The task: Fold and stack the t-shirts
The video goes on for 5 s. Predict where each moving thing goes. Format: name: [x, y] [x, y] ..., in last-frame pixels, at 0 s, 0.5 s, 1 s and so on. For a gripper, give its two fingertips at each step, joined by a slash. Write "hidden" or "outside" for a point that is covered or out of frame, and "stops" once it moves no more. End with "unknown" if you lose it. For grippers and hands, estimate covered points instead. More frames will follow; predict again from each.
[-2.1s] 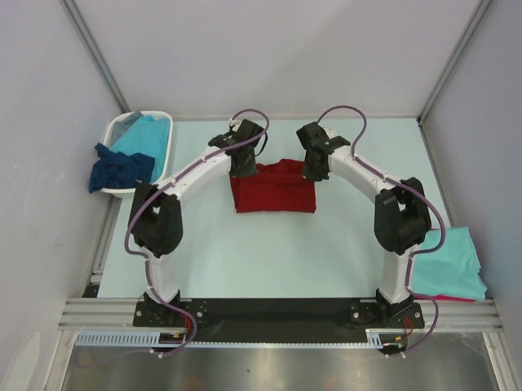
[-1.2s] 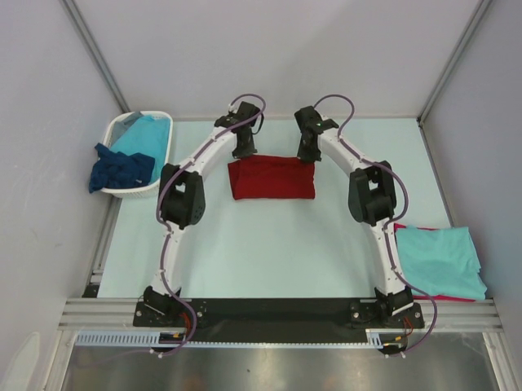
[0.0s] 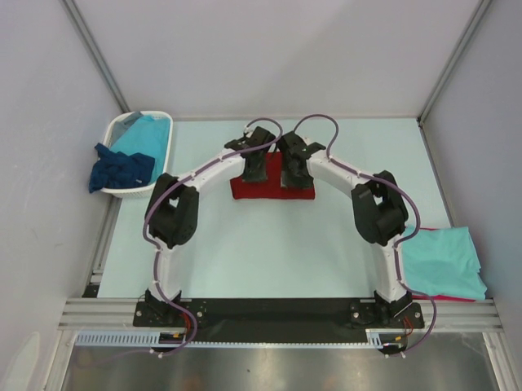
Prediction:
robot's left gripper: [252, 180]/[258, 180] [254, 164]/[260, 164] [253, 180]/[257, 180] [251, 187]/[254, 187] [251, 172]/[255, 171] [256, 195]/[258, 194] [254, 186]/[257, 186] [258, 182]/[262, 182] [256, 190]/[260, 190] [257, 191]/[259, 191] [254, 176]/[258, 176]
robot's right gripper: [288, 187]/[302, 188] [286, 171]/[300, 173] [290, 184]/[300, 185] [289, 185]/[300, 186] [279, 174]/[291, 175] [285, 196]/[297, 196] [284, 187]/[296, 188] [284, 186]/[295, 187] [284, 192]/[295, 193] [285, 191]/[296, 193] [285, 185]/[297, 186]

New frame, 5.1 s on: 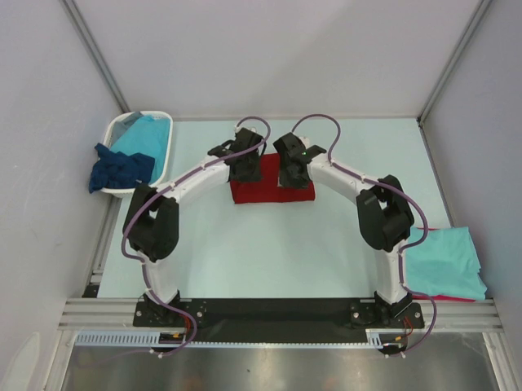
robot's left gripper: [254, 180]/[258, 180] [257, 201]/[260, 201] [255, 194]/[258, 194] [261, 183]/[265, 183] [259, 200]/[262, 200] [261, 155]/[265, 155] [260, 189]/[264, 189] [264, 159]/[268, 159] [258, 170]/[262, 170] [259, 177]/[261, 177] [249, 164]/[253, 164]
robot's right gripper: [285, 186]/[296, 187] [287, 199]/[298, 200] [288, 192]/[300, 193] [284, 183]/[295, 184] [288, 196]/[299, 196] [291, 160]/[303, 162] [292, 186]/[303, 187] [286, 158]/[298, 159] [289, 171]/[300, 172] [291, 178]/[302, 179] [281, 169]/[293, 170]

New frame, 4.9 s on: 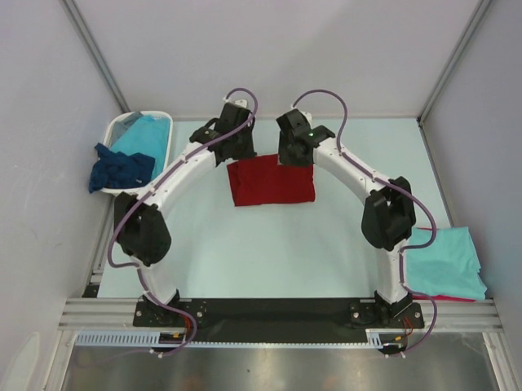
robot's left gripper: [250, 155]/[254, 155] [247, 201]/[250, 201] [246, 196]/[249, 196] [237, 191]/[240, 191] [234, 194]/[238, 194] [239, 192]/[244, 192] [243, 202]/[249, 202] [240, 200]/[250, 200] [229, 196]/[240, 195] [232, 205]/[241, 204] [236, 204]/[242, 204]
robot's right gripper: [284, 164]/[296, 165] [282, 195]/[293, 195] [280, 188]/[291, 188] [270, 183]/[283, 183] [276, 199]/[287, 199] [296, 168]/[311, 169] [307, 207]/[323, 208] [309, 208]/[326, 209] [310, 195]/[328, 197] [307, 197]/[324, 199] [308, 197]/[316, 198]

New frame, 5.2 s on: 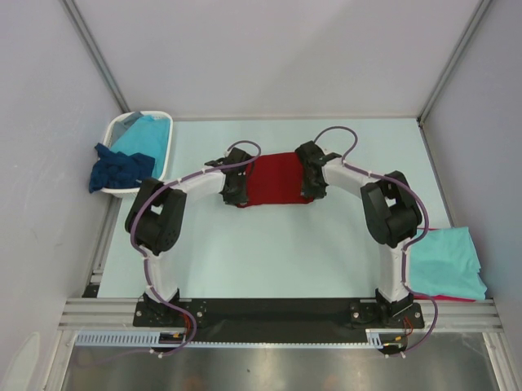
dark red t-shirt: [272, 179] [272, 181] [273, 201] [272, 214] stops
robot's left gripper: [237, 204]/[242, 204] [240, 205]/[240, 205] [242, 219]/[242, 219] [238, 241]/[238, 241] [238, 187]/[251, 187] [247, 200]/[250, 201] [254, 209]/[256, 209] [251, 207]/[254, 208] [240, 192]/[245, 192] [232, 205]/[238, 205] [230, 207]/[236, 207]
robot's right gripper: [308, 197]/[314, 198] [312, 203]/[312, 203] [310, 227]/[310, 227] [311, 237]/[311, 237] [287, 206]/[316, 208] [298, 209]/[298, 209] [299, 213]/[299, 213] [299, 206]/[300, 207] [278, 196]/[282, 196] [278, 219]/[281, 219] [263, 195]/[269, 195]

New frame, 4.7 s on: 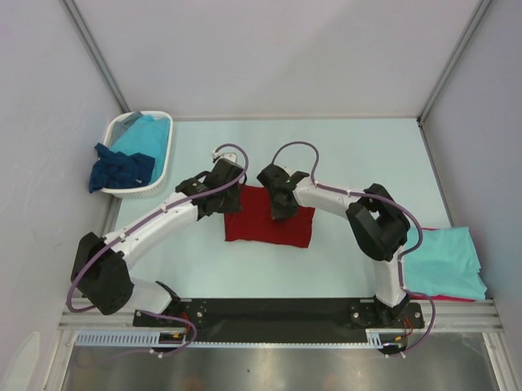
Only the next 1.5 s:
robot's left gripper: [232, 206]/[237, 206] [230, 208]/[235, 208] [228, 212]/[233, 212] [215, 197]/[221, 196]
robot's right gripper: [278, 218]/[282, 218] [265, 202]/[271, 201] [274, 225]/[279, 224] [296, 177]/[309, 177]

